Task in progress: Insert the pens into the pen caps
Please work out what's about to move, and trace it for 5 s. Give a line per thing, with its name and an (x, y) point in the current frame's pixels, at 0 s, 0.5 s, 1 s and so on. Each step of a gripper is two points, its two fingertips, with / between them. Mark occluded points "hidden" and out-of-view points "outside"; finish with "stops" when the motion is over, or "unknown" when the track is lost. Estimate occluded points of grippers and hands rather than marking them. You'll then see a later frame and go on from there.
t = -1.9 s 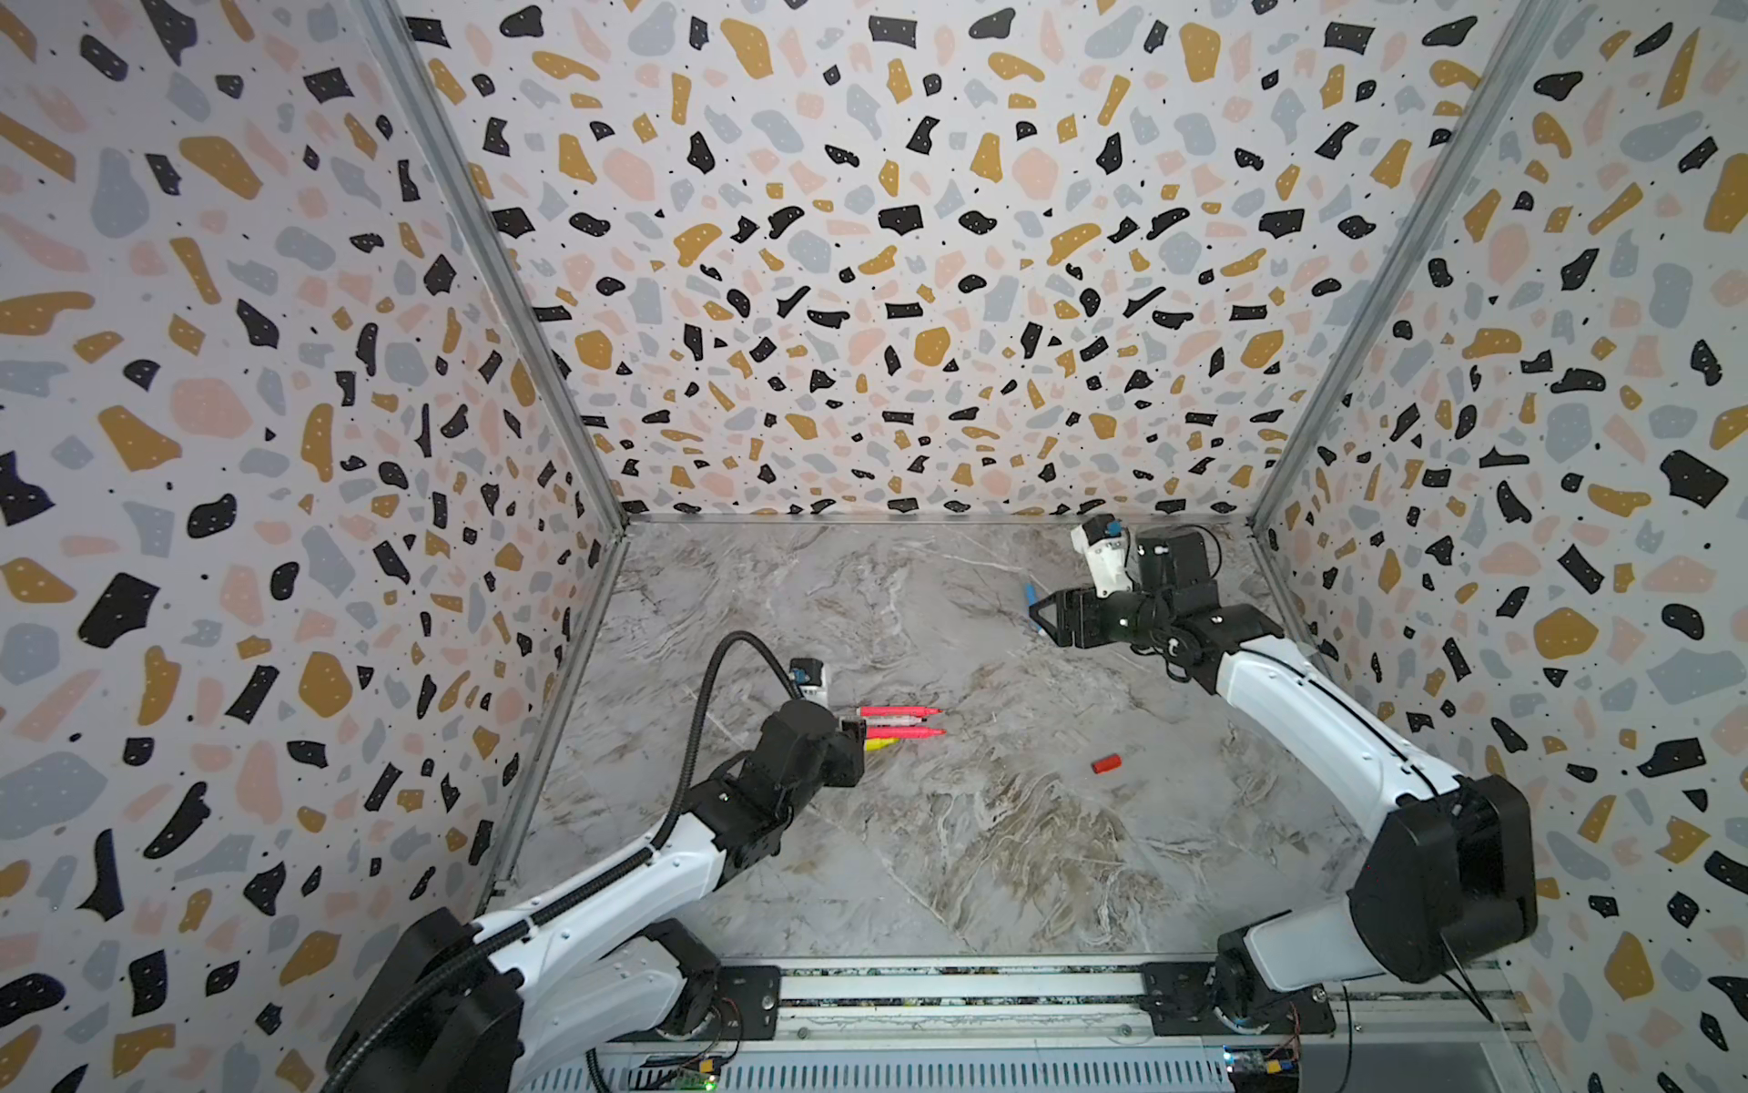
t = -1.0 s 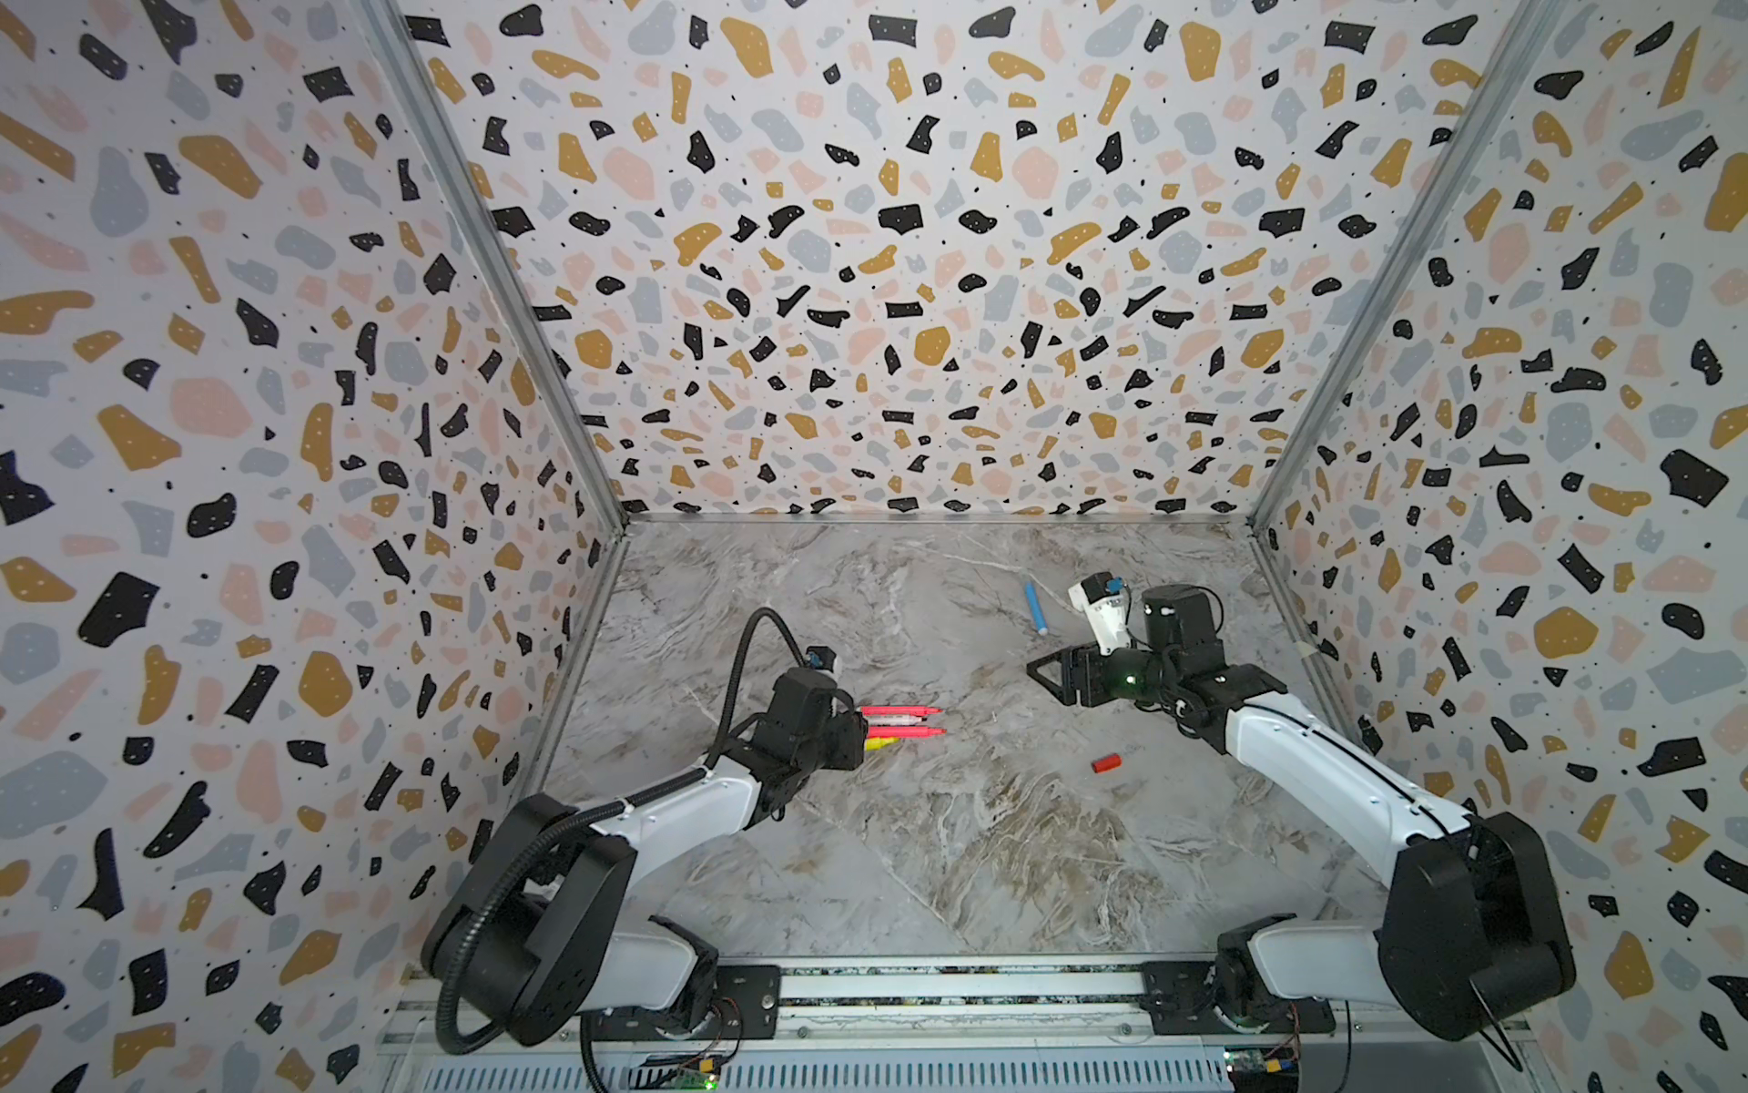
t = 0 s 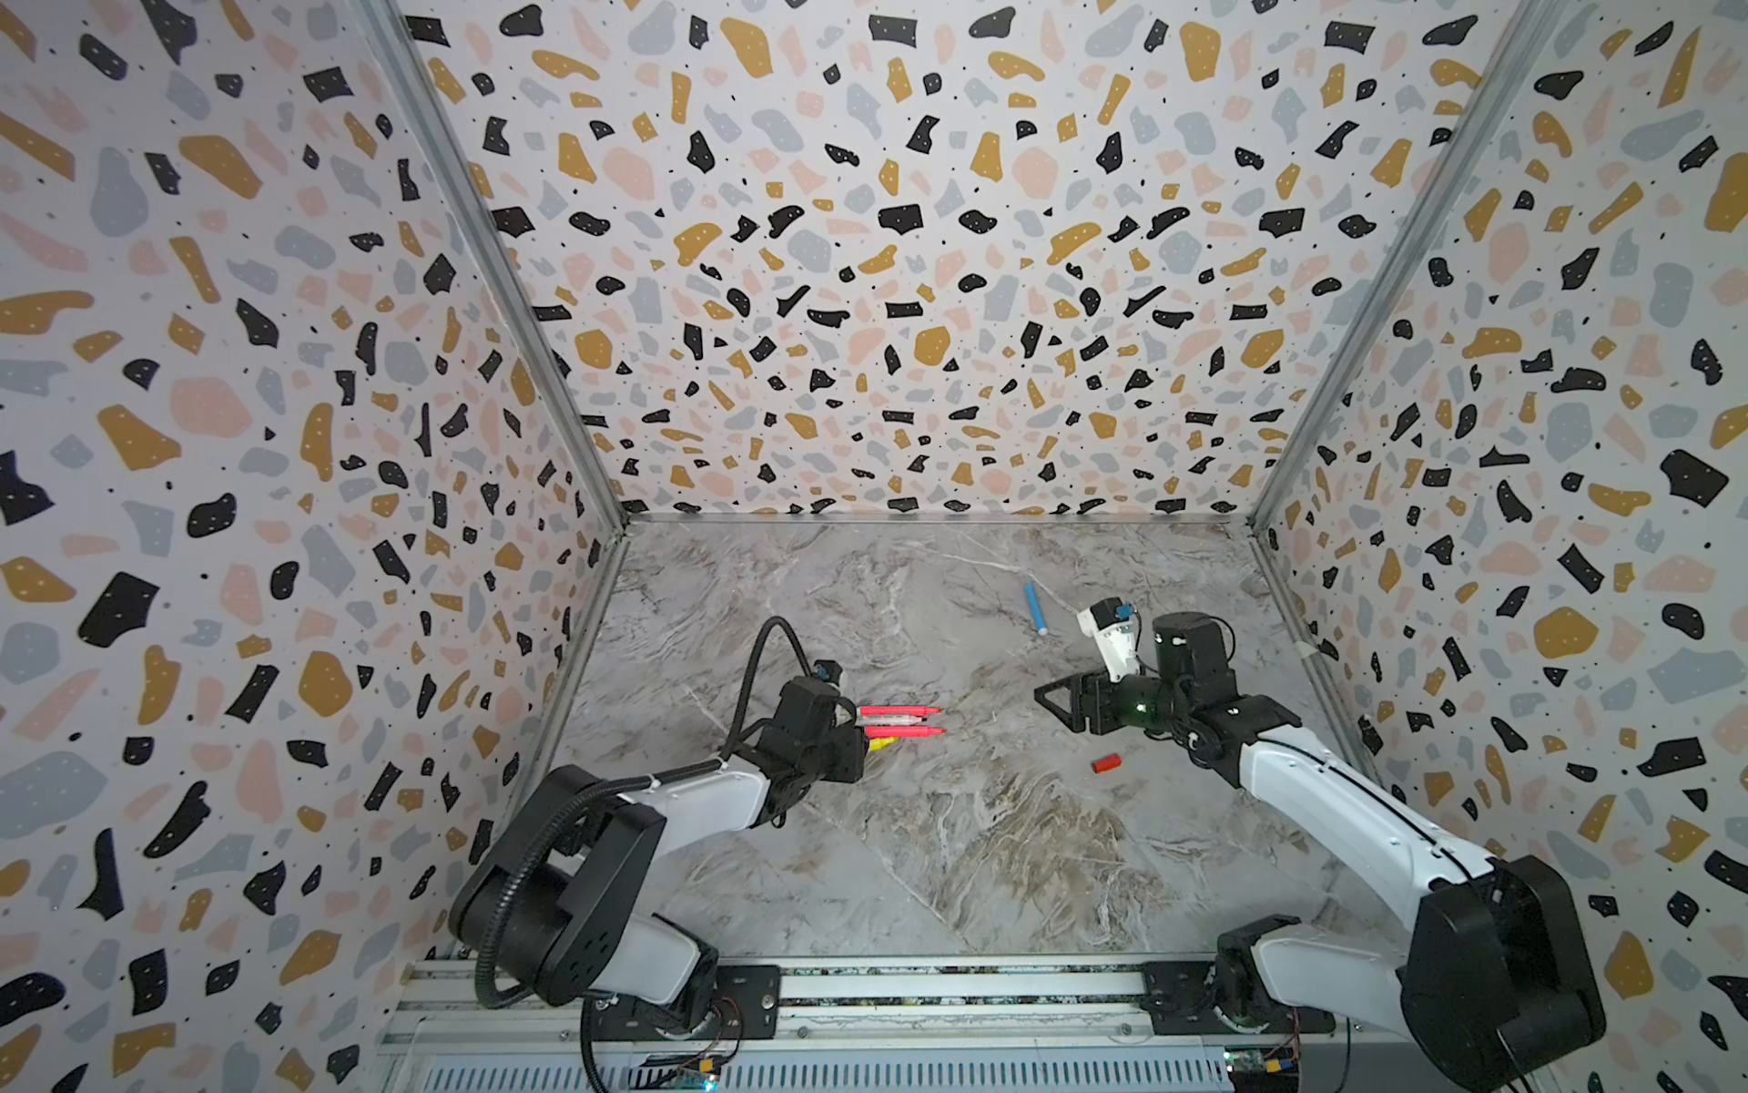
yellow highlighter pen: (866, 749) (885, 765) (901, 781) (947, 801) (956, 803) (956, 801) (968, 785) stops
robot's left gripper: (837, 742)/(868, 745) (865, 755)/(893, 762) (909, 765)/(923, 771) (967, 788)/(983, 798) (940, 798)/(960, 812) (949, 805)/(955, 810) (957, 802)/(963, 806) (971, 792)/(977, 795) (980, 794)/(985, 798) (980, 797)/(993, 808) (983, 804)/(994, 814)
robot's right gripper: (1037, 691)/(1067, 683) (1041, 699)/(1071, 690) (1048, 699)/(1078, 690) (1053, 697)/(1083, 689) (1053, 707)/(1083, 701) (1054, 709)/(1085, 703) (1022, 776)/(1043, 768) (989, 777)/(1001, 769) (971, 766)/(976, 762) stops

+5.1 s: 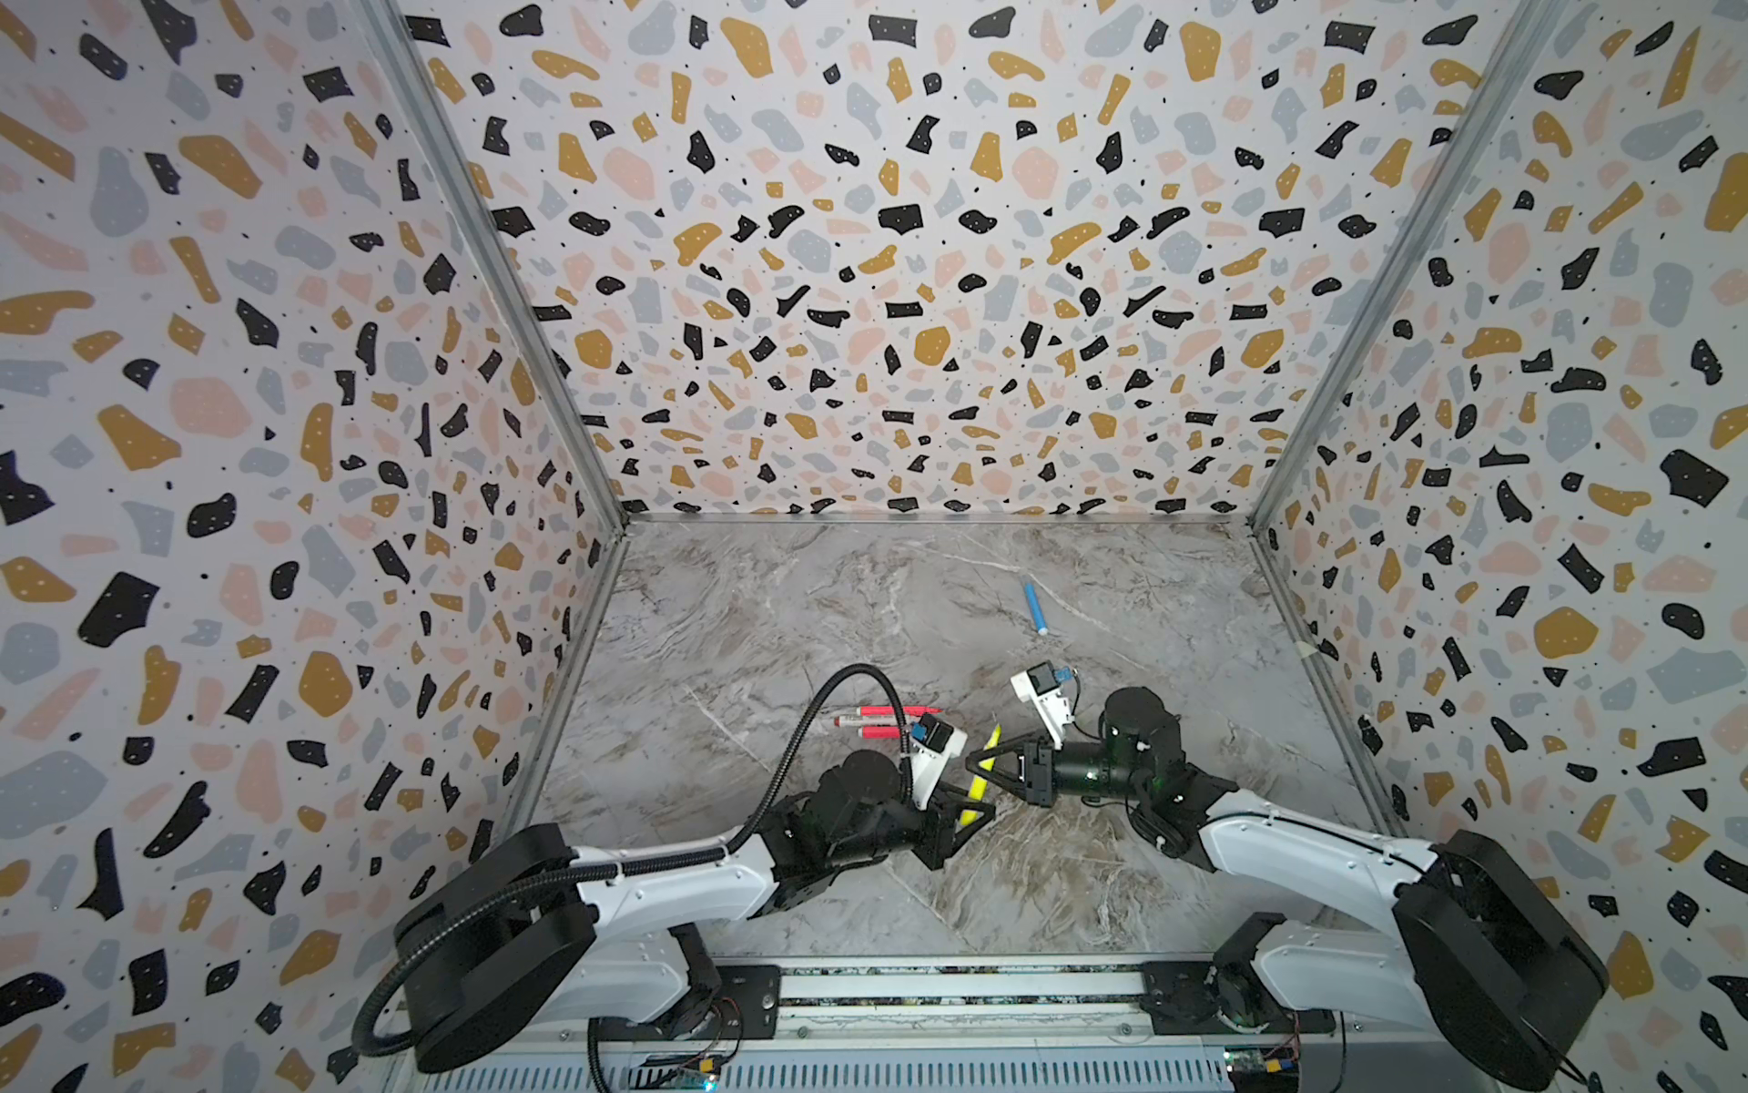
yellow highlighter pen: (978, 776) (978, 776) (978, 776) (976, 776) (968, 771) (952, 767) stops
robot's left gripper: (983, 805)/(995, 815) (983, 804)/(992, 811) (981, 801)/(993, 809) (979, 799)/(988, 805) (975, 792)/(982, 796) (955, 796)/(962, 800) stops
robot's right gripper: (969, 757)/(971, 755) (968, 762)/(970, 759) (965, 763)/(967, 760) (963, 765)/(966, 761) (960, 769)/(971, 756) (1044, 700)/(1071, 700) (1069, 699)/(1098, 705) (1070, 706)/(1099, 711) (1042, 693)/(1071, 695) (1044, 694)/(1073, 694) (1060, 691)/(1089, 692)

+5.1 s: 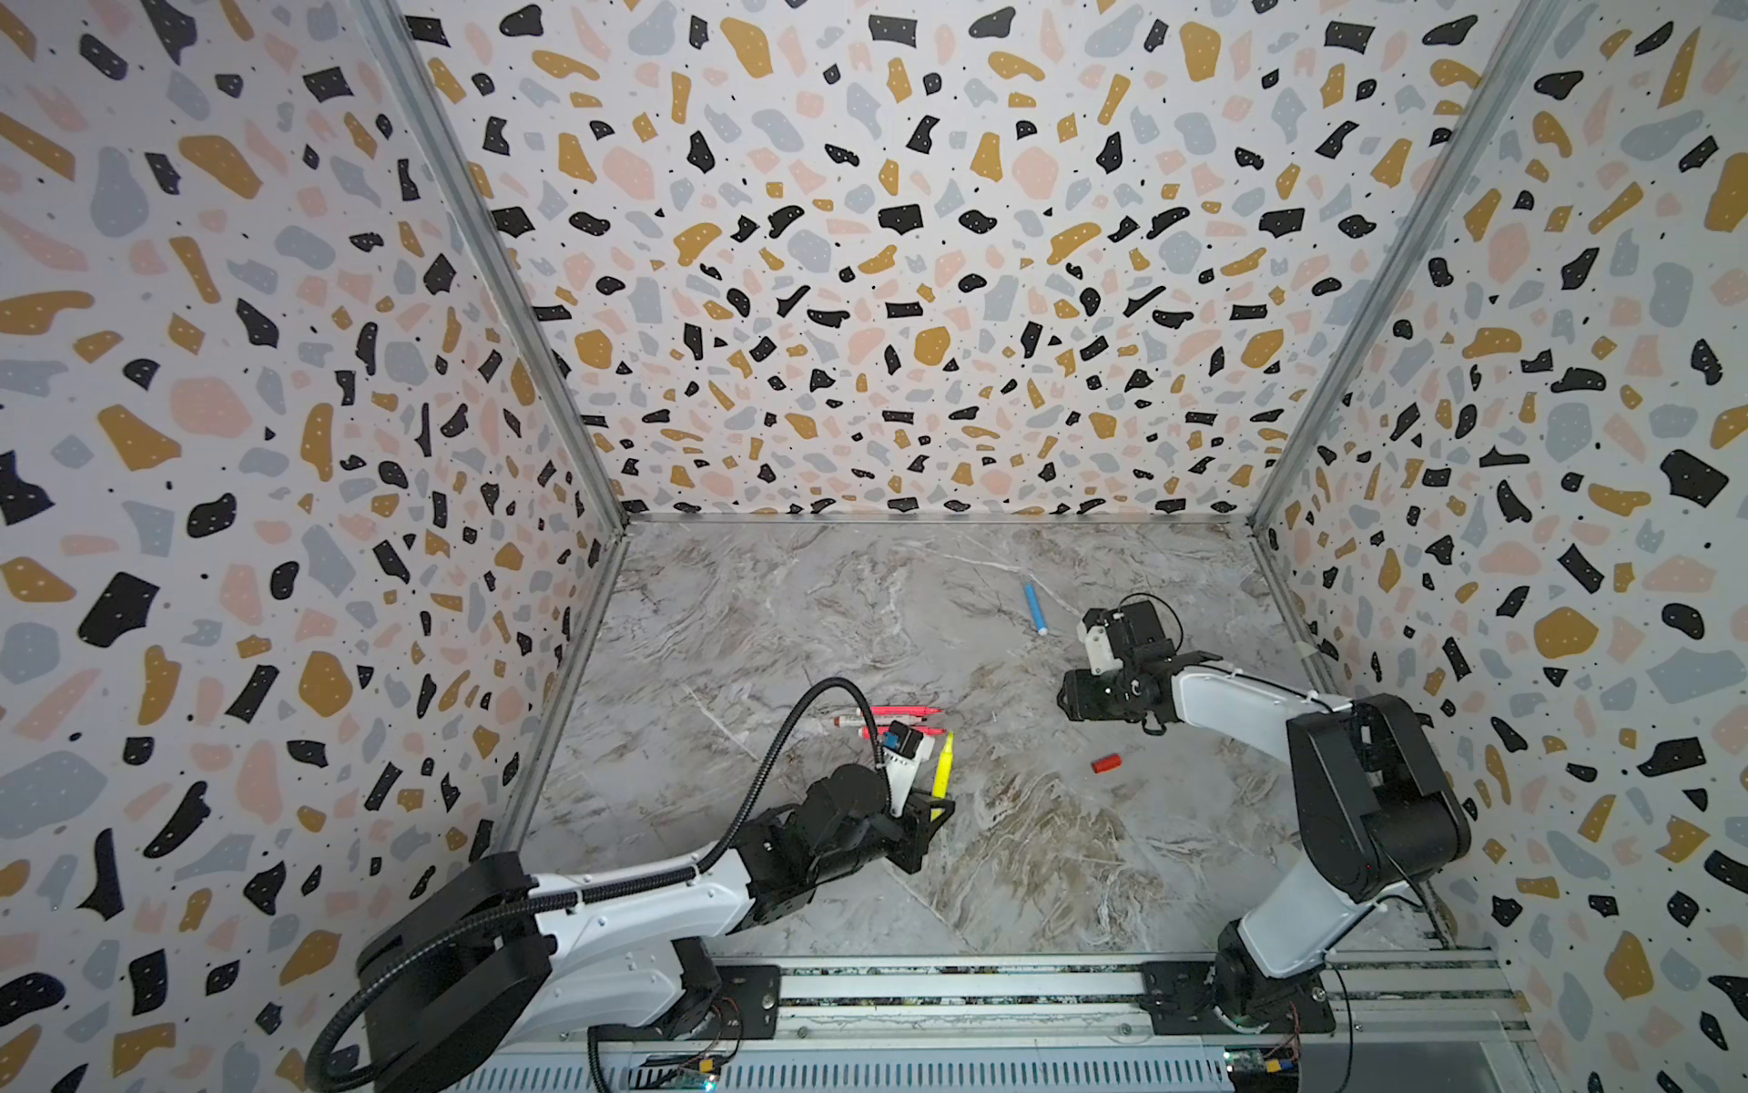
yellow highlighter pen: (942, 773) (940, 776) (940, 776) (940, 776) (940, 776) (940, 776) (940, 776) (947, 779) (978, 783) (994, 770) (997, 764)
clear pen cap: (1073, 727) (1073, 727) (1073, 727) (1073, 727) (1071, 727) (1065, 716) (1059, 703) (1044, 676) (1019, 677) (1002, 689) (1001, 692)
robot's left gripper: (944, 802)/(951, 806) (943, 803)/(950, 807) (943, 803)/(950, 807) (943, 803)/(950, 807) (943, 803)/(950, 807) (943, 803)/(950, 807) (942, 804)/(949, 808) (953, 807)/(960, 811) (992, 807)/(998, 812) (1003, 799)/(1009, 803) (1006, 789)/(1013, 793)
robot's right gripper: (1061, 695)/(1090, 696) (1062, 710)/(1090, 710) (1063, 709)/(1090, 709) (1071, 705)/(1094, 705) (1068, 713)/(1087, 711) (1070, 710)/(1084, 708) (1072, 709)/(1079, 708) (1043, 657)/(1048, 656) (1018, 667)/(1021, 665) (1005, 683)/(1006, 680) (1000, 689)/(1001, 687)

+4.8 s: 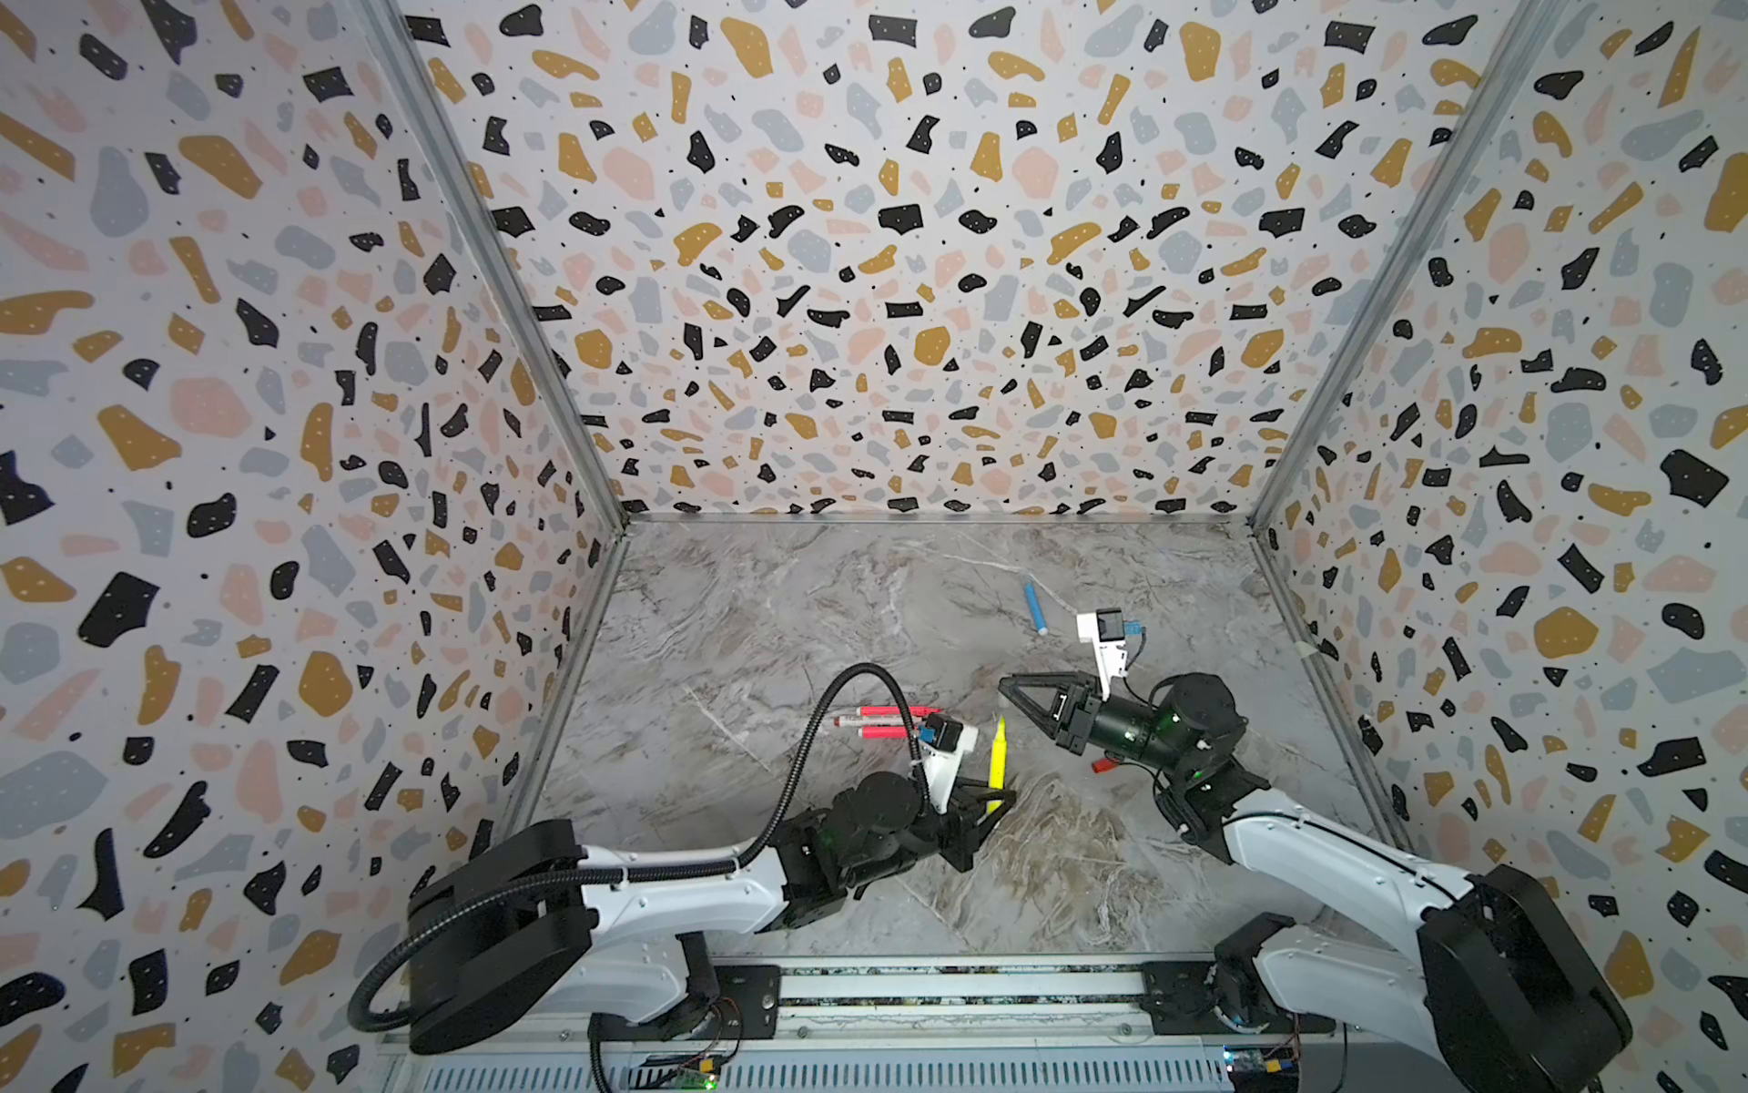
yellow highlighter pen: (997, 765) (997, 763) (997, 762) (999, 766) (990, 759) (976, 745) (968, 741) (973, 745) (975, 748) (972, 757) (963, 768)
clear pen cap: (1002, 689) (998, 696) (997, 714) (999, 720) (989, 712) (972, 697) (964, 693) (973, 700) (978, 704) (978, 713) (972, 725)
robot's left gripper: (1007, 793)/(1013, 797) (1006, 786)/(1013, 790) (1006, 783)/(1013, 788) (1009, 785)/(1016, 790) (1007, 790)/(1013, 796) (995, 759)/(1002, 765) (985, 756)/(991, 762) (985, 761)/(992, 767) (987, 764)/(995, 769) (977, 774)/(984, 779) (967, 779)/(974, 784)
robot's right gripper: (1004, 684)/(1005, 681) (999, 694)/(1000, 691) (999, 710)/(1000, 707) (1000, 717)/(1000, 712) (992, 728)/(991, 720) (984, 771)/(978, 745) (1005, 692)/(1013, 659) (965, 673)/(977, 655) (955, 681)/(962, 671) (955, 698)/(959, 693) (956, 706)/(960, 701)

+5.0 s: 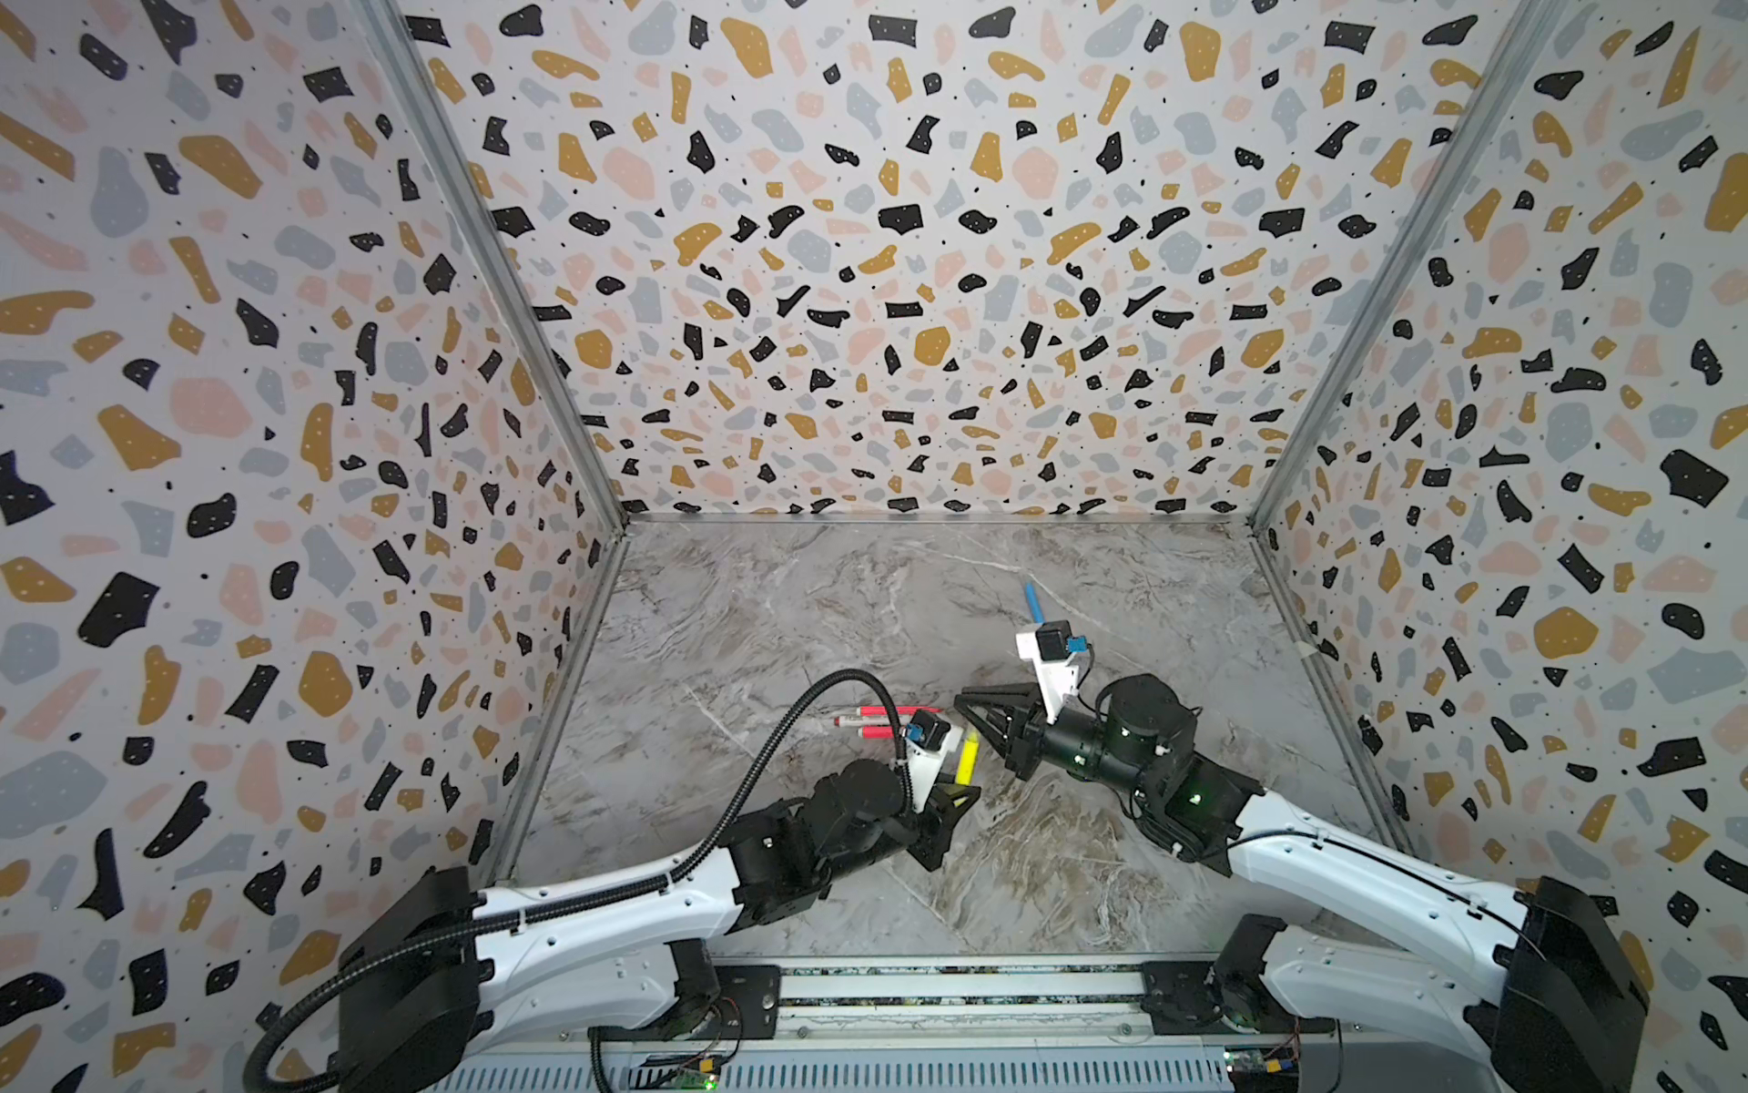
yellow highlighter pen: (964, 768) (953, 776) (953, 771) (947, 753) (941, 735) (950, 701) (986, 631) (999, 604) (1016, 605) stops
clear pen cap: (972, 724) (964, 732) (964, 727) (951, 708) (938, 688) (948, 656) (986, 592) hidden hidden hidden (1011, 579)
robot's left gripper: (968, 778)/(975, 784) (957, 788)/(964, 794) (955, 787)/(962, 792) (939, 733)/(946, 737) (951, 742)/(958, 746) (948, 737)/(956, 742) (901, 727)/(935, 740) (879, 734)/(913, 746) (870, 735)/(905, 746) stops
robot's right gripper: (957, 705)/(961, 701) (945, 718)/(949, 714) (946, 712)/(951, 708) (982, 699)/(1002, 678) (937, 729)/(950, 711) (929, 720)/(933, 715) (987, 613)/(993, 612) (994, 595)/(1000, 594) (1013, 590)/(1020, 589) (1012, 600)/(1037, 596) (1011, 596)/(1040, 590)

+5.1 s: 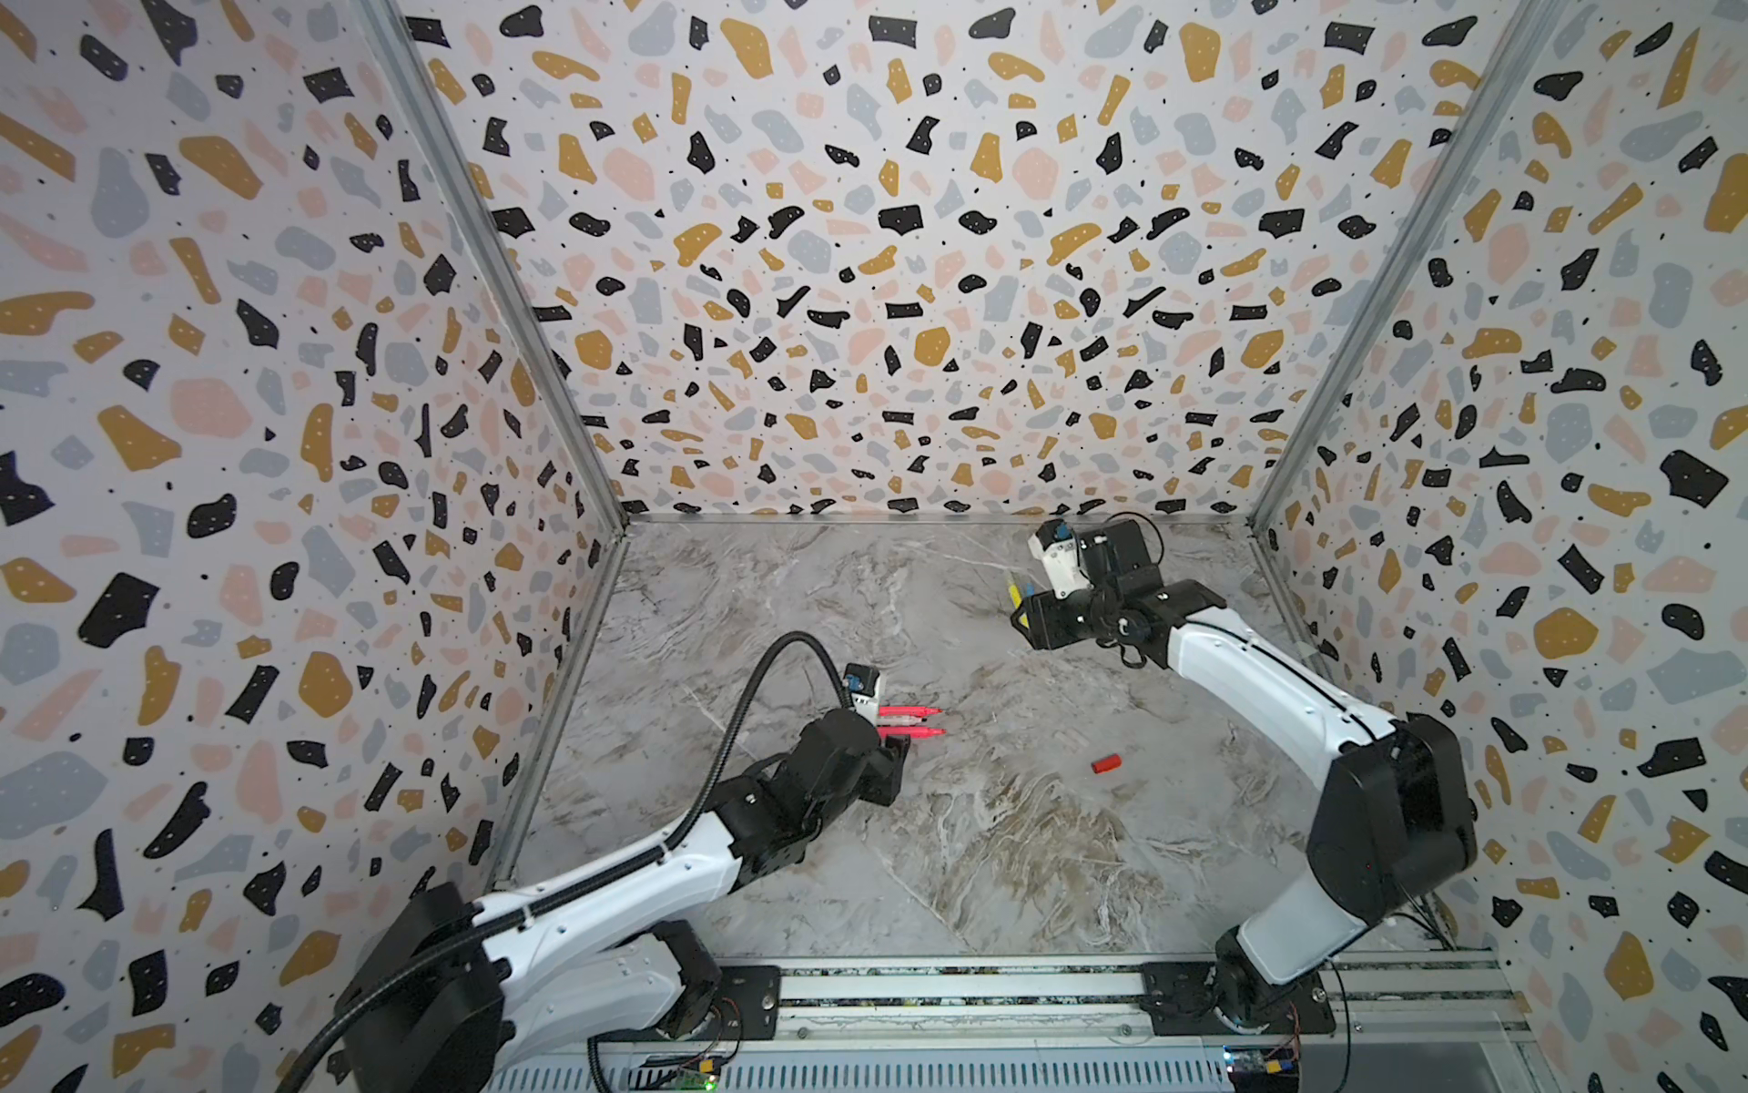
pink highlighter pen: (904, 732) (904, 732) (904, 732) (904, 732) (904, 737) (904, 745) (901, 754) (896, 768) stops
robot's left gripper: (871, 730)/(907, 739) (885, 719)/(917, 729) (886, 723)/(917, 733) (891, 721)/(920, 732) (893, 724)/(921, 735) (895, 728)/(921, 738) (889, 743)/(916, 752) (885, 754)/(913, 764) (885, 743)/(915, 756) (891, 754)/(919, 770) (894, 760)/(921, 776)
robot's right gripper: (1013, 616)/(1045, 608) (1034, 664)/(1067, 654) (1032, 677)/(1062, 668) (1032, 684)/(1061, 675) (1034, 689)/(1062, 679) (1035, 690)/(1064, 681) (1037, 688)/(1065, 679) (1039, 685)/(1068, 675) (1041, 687)/(1071, 675) stops

